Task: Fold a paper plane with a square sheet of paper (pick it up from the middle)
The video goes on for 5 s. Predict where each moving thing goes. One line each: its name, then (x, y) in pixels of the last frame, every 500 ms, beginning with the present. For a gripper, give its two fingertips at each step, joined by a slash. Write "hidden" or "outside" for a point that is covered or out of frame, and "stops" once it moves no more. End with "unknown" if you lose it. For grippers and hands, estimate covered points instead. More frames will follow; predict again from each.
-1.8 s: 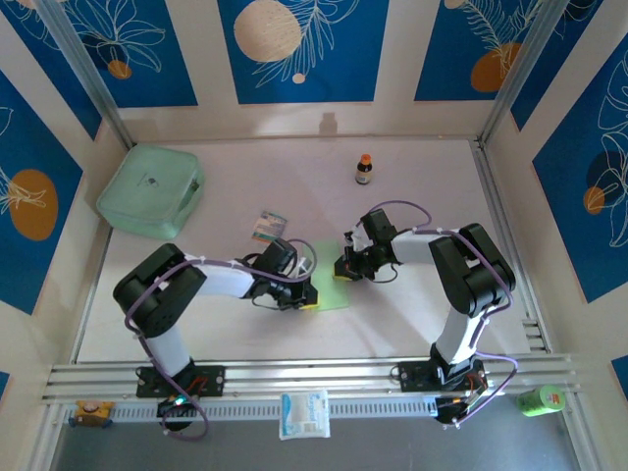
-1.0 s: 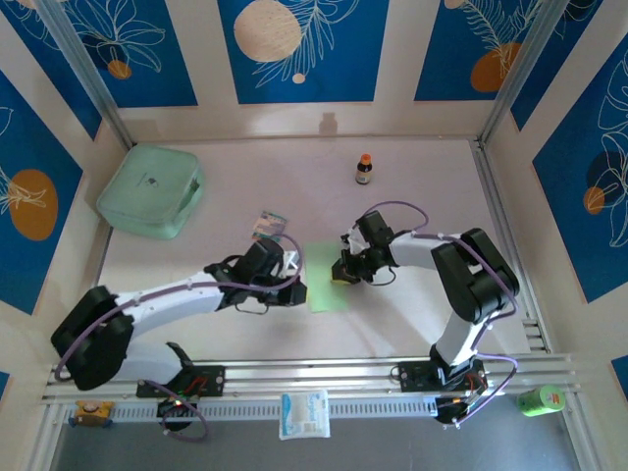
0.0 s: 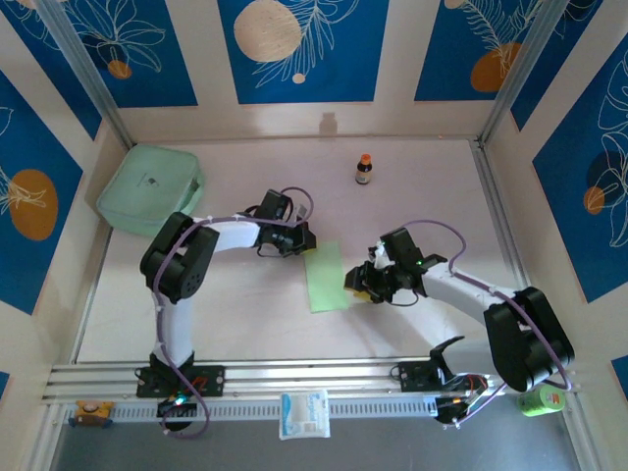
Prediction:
robot's left gripper: (316, 248)/(316, 247) (313, 252)/(314, 251) (313, 252)/(314, 251) (314, 252)/(314, 252) (313, 250)/(316, 248) (308, 242)/(316, 240) (294, 263)/(304, 263) (307, 281)/(324, 295) (319, 286)/(335, 310) (322, 289)/(331, 303) (330, 298)/(330, 299)
robot's right gripper: (346, 287)/(356, 293) (340, 295)/(353, 303) (335, 290)/(347, 298) (332, 282)/(341, 288) (337, 282)/(338, 283) (340, 281)/(340, 282) (332, 277)/(335, 279) (334, 278)/(335, 279) (335, 278)/(336, 278) (335, 277)/(336, 278) (344, 267)/(348, 271)

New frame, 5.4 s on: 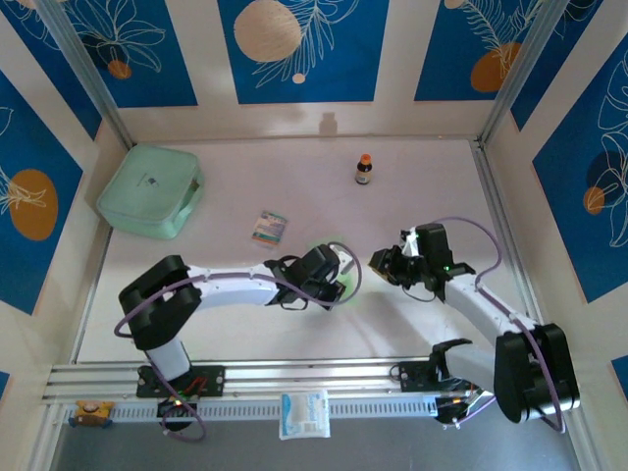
robot's left gripper: (339, 292)/(340, 292) (345, 288)/(346, 288) (346, 289)/(346, 290) (343, 288)/(346, 289) (342, 289)/(346, 291) (339, 288)/(340, 288) (333, 290)/(334, 290) (328, 290)/(328, 290) stops
robot's right gripper: (370, 263)/(375, 268) (357, 285)/(358, 286) (354, 289)/(355, 289) stops

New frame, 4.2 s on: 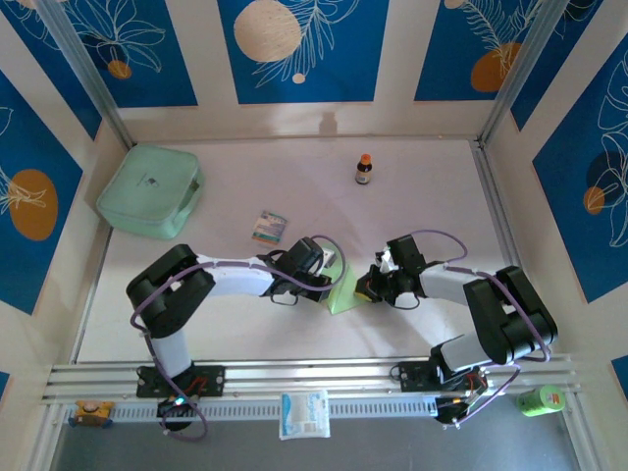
robot's right gripper: (356, 292)/(357, 292) (357, 292)/(357, 292) (357, 292)/(357, 292) (357, 292)/(357, 292) (357, 292)/(357, 292) (357, 292)/(357, 292) (357, 292)/(357, 292) (357, 292)/(357, 292) (356, 290)/(356, 290) (342, 274)/(342, 274) (341, 279)/(341, 279)

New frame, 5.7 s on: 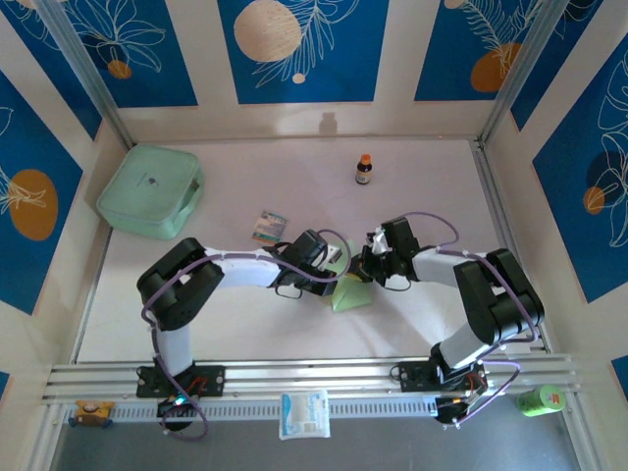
robot's left gripper: (332, 288)/(333, 288) (333, 288)/(333, 288) (333, 288)/(333, 289) (333, 288)/(333, 289) (333, 288)/(334, 288) (333, 288)/(334, 289) (325, 275)/(334, 278) (343, 290)/(344, 290) (346, 296)/(348, 296) (343, 301)/(344, 301) (339, 305)/(340, 306)

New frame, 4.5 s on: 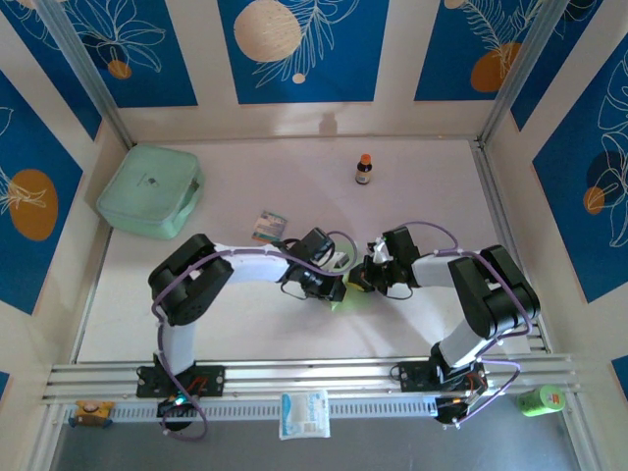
robot's left gripper: (343, 301)/(344, 301) (339, 306)/(340, 306) (326, 313)/(327, 313) (343, 296)/(344, 296) (340, 300)/(340, 300) (340, 300)/(340, 301) (340, 301)/(340, 301) (339, 301)/(340, 301) (338, 304)/(339, 304) (335, 308)/(335, 308) (335, 308)/(335, 308)
robot's right gripper: (348, 281)/(349, 282) (349, 281)/(349, 281) (349, 281)/(350, 281) (349, 281)/(349, 281) (348, 280)/(349, 281) (346, 285)/(347, 285) (360, 274)/(360, 274) (350, 272)/(351, 272) (350, 283)/(350, 283) (350, 283)/(350, 283) (344, 289)/(344, 289)

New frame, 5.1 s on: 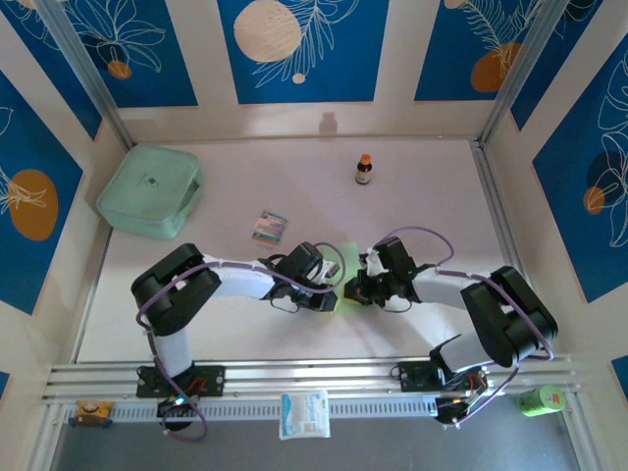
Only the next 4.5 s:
robot's left gripper: (335, 308)/(335, 308) (334, 309)/(335, 309) (334, 309)/(335, 309) (334, 309)/(335, 309) (334, 309)/(335, 309) (334, 309)/(334, 309) (333, 309)/(333, 309) (344, 300)/(345, 301) (331, 313)/(332, 313) (326, 306)/(327, 306)
robot's right gripper: (343, 295)/(344, 295) (339, 298)/(339, 298) (345, 290)/(345, 290) (342, 283)/(342, 283) (353, 276)/(354, 276) (356, 263)/(356, 263) (348, 279)/(348, 279) (348, 279)/(348, 279) (349, 278)/(349, 278) (351, 274)/(352, 275)

